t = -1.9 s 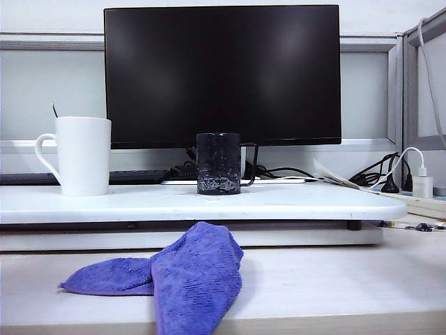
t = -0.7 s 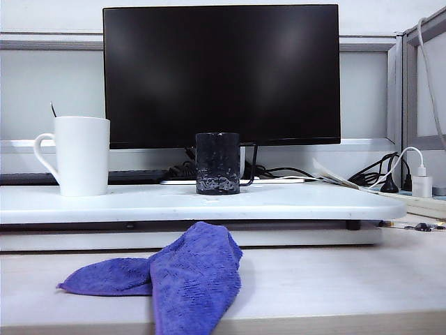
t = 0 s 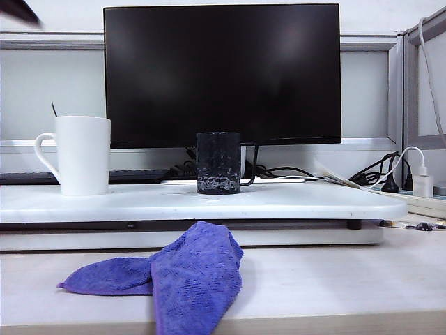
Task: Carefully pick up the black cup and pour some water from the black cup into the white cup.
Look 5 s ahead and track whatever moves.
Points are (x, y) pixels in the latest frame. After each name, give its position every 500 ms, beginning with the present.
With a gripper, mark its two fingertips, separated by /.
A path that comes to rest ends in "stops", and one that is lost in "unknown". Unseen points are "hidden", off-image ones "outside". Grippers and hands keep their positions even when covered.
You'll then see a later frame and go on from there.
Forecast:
black cup: (220, 163) (220, 163) (220, 163) (220, 163) (215, 163) (218, 163) (221, 163) (225, 163) (227, 131) (201, 39) (167, 55)
robot's left gripper: (1, 56)/(47, 27) (79, 90)/(125, 75) (81, 101)/(129, 89) (81, 100)/(129, 88) (81, 100)/(129, 89) (76, 111)/(125, 100) (73, 111)/(122, 101) (71, 111)/(121, 102) (72, 100)/(122, 90) (40, 42)/(93, 36) outside/(36, 22)
robot's right gripper: outside (289, 83)/(310, 91) (256, 129)/(275, 134) (253, 156)/(272, 159) (238, 152)/(258, 154) (246, 156)/(254, 157) (251, 154)/(252, 155) (251, 154)/(252, 154) (253, 116)/(254, 116) (227, 34)/(228, 34) (193, 37)/(194, 37)

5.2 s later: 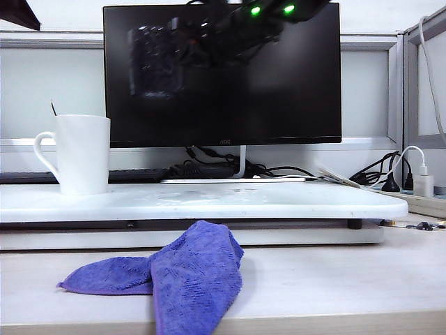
black cup: (155, 62) (147, 76) (134, 95) (136, 108) (132, 114) (138, 116) (137, 114) (139, 114) (140, 111) (138, 108) (135, 104)
robot's left gripper: outside/(42, 28) (3, 54)/(53, 45) (28, 79)/(75, 68) (26, 89)/(74, 78) (26, 91)/(74, 80) (25, 94)/(73, 83) (23, 94)/(71, 84) (21, 99)/(70, 88) (21, 99)/(70, 89) (19, 102)/(69, 92) (19, 104)/(68, 93)
robot's right gripper: (182, 57)/(183, 58) (171, 71)/(172, 71) (155, 82)/(156, 82) (155, 89)/(156, 89) (148, 87)/(149, 87) (151, 86)/(152, 85) (147, 82)/(148, 81) (144, 79)/(145, 78) (146, 76)/(147, 75) (140, 71)/(140, 70) (135, 66)/(135, 65)

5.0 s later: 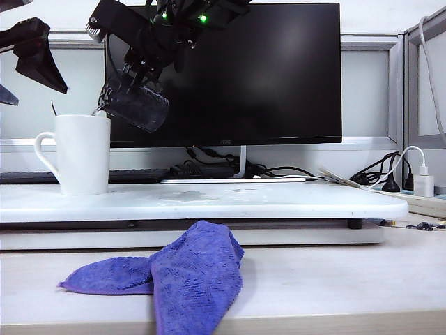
black cup: (135, 104) (134, 102) (127, 96) (163, 56) (223, 16) (242, 2) hidden hidden (251, 82) (247, 101) (240, 135)
robot's left gripper: (19, 104)/(68, 93) (18, 106)/(68, 96) (18, 106)/(68, 96) (21, 104)/(70, 90) (52, 11)/outside outside outside outside outside outside (55, 3)/outside
robot's right gripper: (135, 66)/(135, 65) (133, 65)/(133, 64) (134, 62)/(134, 61) (184, 10)/(185, 10) outside outside outside outside (305, 35)/(306, 35) (278, 122)/(280, 123) (270, 123)/(271, 123)

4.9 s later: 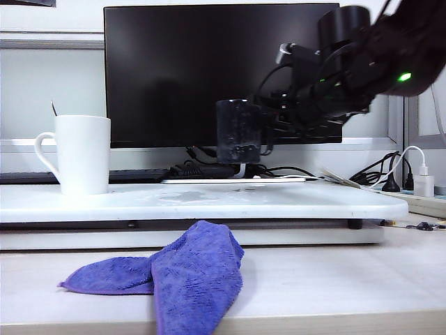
black cup: (240, 131) (239, 156) (235, 163) (232, 163) stops
robot's left gripper: (55, 3)/outside (55, 7)/outside (54, 11)/outside (54, 11)/outside (54, 11)/outside outside outside outside outside outside outside
robot's right gripper: (271, 123)/(273, 123) (268, 150)/(270, 150) (268, 154)/(269, 154) (258, 156)/(280, 159) (261, 127)/(284, 132) outside/(304, 6) outside outside (432, 77)/outside outside outside

